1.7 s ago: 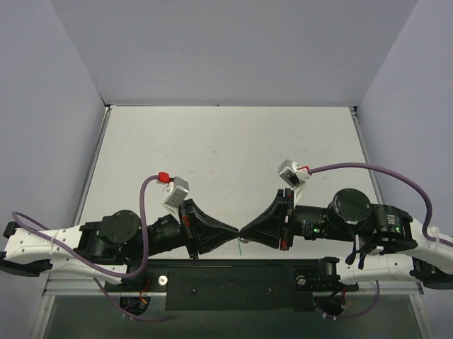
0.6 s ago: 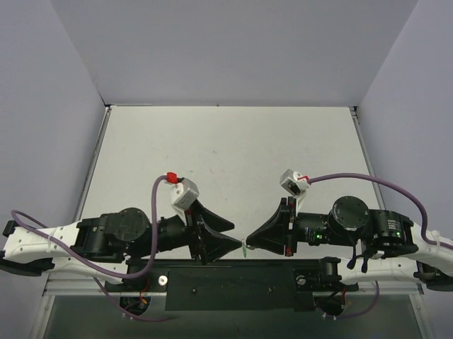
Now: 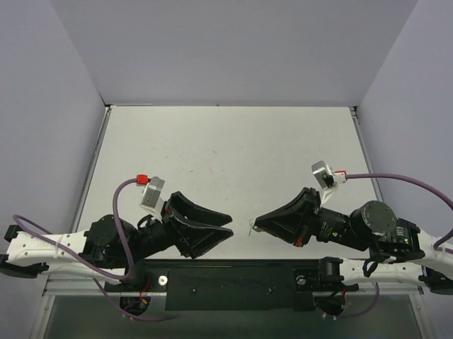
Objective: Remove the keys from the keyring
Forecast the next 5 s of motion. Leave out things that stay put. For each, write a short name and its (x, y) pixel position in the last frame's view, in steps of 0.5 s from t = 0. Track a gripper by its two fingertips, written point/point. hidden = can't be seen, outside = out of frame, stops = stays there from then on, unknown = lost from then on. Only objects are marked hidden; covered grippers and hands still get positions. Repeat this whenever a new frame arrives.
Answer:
green key tag: (251, 229) (254, 226) (254, 226) (251, 227) (254, 229) (256, 230) (255, 231) (252, 239) (248, 255) (245, 256) (245, 252)
metal key: (263, 228) (267, 225) (267, 224) (264, 224) (264, 225) (265, 228) (267, 233) (266, 244) (259, 261) (256, 262) (255, 259)
thin wire keyring: (253, 222) (256, 218) (256, 217) (254, 219) (254, 218) (256, 220) (257, 224) (256, 234) (252, 249) stops
robot's left gripper: (231, 218)/(233, 231) (245, 216)/(247, 223) (246, 214)/(248, 219) (249, 215)/(250, 219) (250, 215)/(250, 215) (253, 216)/(253, 216) (255, 220)/(255, 220) (255, 230)/(255, 230) (254, 247)/(254, 247) (250, 245)/(250, 247) (234, 228)/(237, 254)
robot's right gripper: (253, 219)/(253, 219) (258, 214)/(258, 214) (257, 214)/(257, 214) (254, 215)/(254, 215) (254, 215)/(254, 215) (255, 216)/(255, 216) (256, 220)/(256, 220) (254, 231)/(254, 231) (250, 247)/(250, 247) stops

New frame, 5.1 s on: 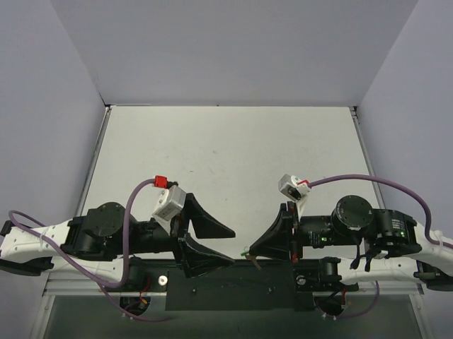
green key tag: (246, 254) hidden hidden hidden (241, 261) (244, 255) (247, 240) (248, 231) (248, 230) (250, 230) (254, 233)
metal key: (253, 261) (250, 262) (250, 262) (251, 261) (252, 258) (255, 250) (254, 231) hidden hidden hidden hidden
thin wire keyring: (248, 250) (244, 252) (244, 252) (245, 251) (246, 250) (248, 245) (248, 229) (248, 219) (249, 219) (250, 219) (253, 221)
robot's left gripper: (236, 234)/(236, 262) (246, 244)/(248, 262) (245, 243)/(247, 259) (245, 245)/(247, 258) (247, 253)/(247, 253) (251, 248)/(251, 248) (251, 230)/(251, 230) (250, 218)/(250, 218) (250, 218)/(250, 218) (252, 218)/(252, 218) (257, 221)/(257, 221)
robot's right gripper: (247, 248)/(247, 248) (242, 250)/(242, 250) (243, 249)/(243, 249) (244, 248)/(244, 248) (244, 247)/(244, 247) (250, 240)/(252, 228) (249, 223)/(252, 214) (248, 218)/(249, 213) (248, 216)/(248, 213) (248, 213)/(249, 211) (249, 212)/(249, 211)

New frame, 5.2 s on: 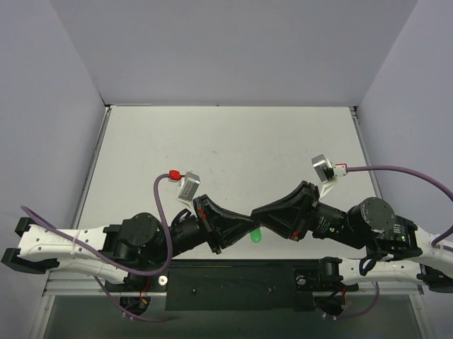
metal key: hidden hidden hidden hidden (269, 222) (267, 229) stops
robot's left gripper: (258, 221)/(258, 221) (257, 219)/(257, 219) (257, 219)/(257, 219) (257, 218)/(257, 218) (247, 211)/(259, 227) (237, 212)/(241, 222) (248, 222)/(251, 231) (249, 220)/(253, 229) (249, 220)/(252, 226) (250, 220)/(251, 223) (252, 222)/(252, 222)
robot's right gripper: (249, 212)/(249, 211) (253, 211)/(254, 210) (253, 211)/(253, 210) (252, 211)/(252, 211) (257, 212)/(257, 212) (257, 220)/(257, 220) (256, 221)/(256, 221) stops

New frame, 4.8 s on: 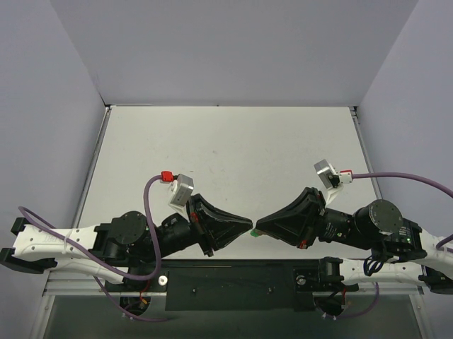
green key tag: (256, 232) (254, 235) (253, 239) (253, 250) (250, 254) (249, 248) (253, 245) (256, 245) (257, 247) stops
metal key: (265, 231) (267, 233) (268, 236) (266, 247) (262, 252) (262, 246) (267, 242) (270, 242) stops
thin wire keyring: (254, 226) (256, 227) (258, 231) (256, 242) (251, 248) (251, 242) (256, 237) (258, 237) stops
robot's left gripper: (251, 221)/(251, 223) (253, 222)/(253, 222) (258, 227)/(258, 227) (256, 242)/(256, 242) (252, 247)/(252, 247) (240, 230)/(247, 246) (236, 222)/(243, 241) (241, 224)/(243, 238) (251, 228)/(252, 240) (258, 235)/(259, 237) (260, 236)/(260, 236)
robot's right gripper: (254, 222)/(254, 222) (255, 222)/(255, 222) (257, 226)/(257, 226) (253, 239)/(253, 239) (249, 244)/(249, 244) (248, 237)/(248, 237) (256, 230)/(256, 230) (257, 232)/(257, 232) stops

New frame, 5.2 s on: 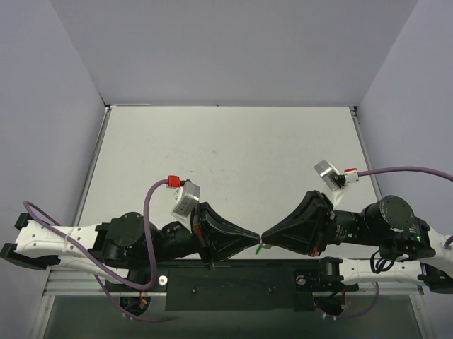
green key tag: (259, 248) (251, 252) (243, 262) (237, 272) (242, 266) (254, 253) (255, 245) (255, 244) (253, 245) (251, 252) (252, 251)
metal key: (272, 244) (263, 251) (257, 260) (250, 267) (254, 263) (266, 251) (269, 246) (269, 246) (270, 246) (271, 244) (273, 241)
thin wire keyring: (260, 239) (252, 245) (246, 254) (239, 263) (243, 259) (254, 246) (256, 238) (257, 239) (258, 239) stops
robot's left gripper: (259, 238)/(259, 238) (251, 243)/(251, 243) (245, 251)/(245, 251) (240, 261)/(240, 261) (236, 248)/(240, 265) (217, 224)/(221, 248) (243, 230)/(248, 257) (255, 236)/(260, 256) (259, 235)/(262, 250) (263, 242)/(263, 242) (265, 241)/(265, 241)
robot's right gripper: (259, 235)/(259, 235) (250, 242)/(250, 242) (242, 251)/(242, 251) (237, 262)/(237, 262) (238, 262)/(238, 262) (253, 243)/(253, 243) (256, 235)/(256, 235) (256, 235)/(256, 235) (256, 235)/(256, 235) (258, 235)/(258, 235) (272, 227)/(271, 219)

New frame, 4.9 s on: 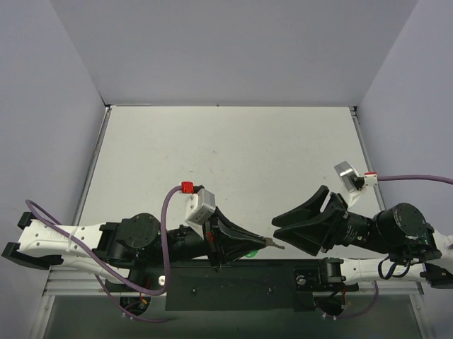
green key tag: (252, 252) (253, 240) (253, 238) (254, 239) (254, 239) (254, 238) (256, 232) (256, 230) (255, 230) (254, 233) (260, 222)
metal key: (273, 244) (273, 227) (272, 224) (271, 224) (271, 225) stops
thin wire keyring: (260, 242) (260, 228) (260, 225) (260, 226) (260, 227) (260, 226) (259, 224) (258, 223) stops
robot's left gripper: (265, 242)/(265, 242) (263, 227)/(263, 227) (263, 224)/(263, 224) (263, 225)/(263, 225) (263, 226)/(263, 226) (263, 226)/(263, 226) (254, 219)/(262, 237) (242, 217)/(245, 227) (248, 221)/(251, 229) (251, 224)/(254, 229) (253, 226)/(253, 226)

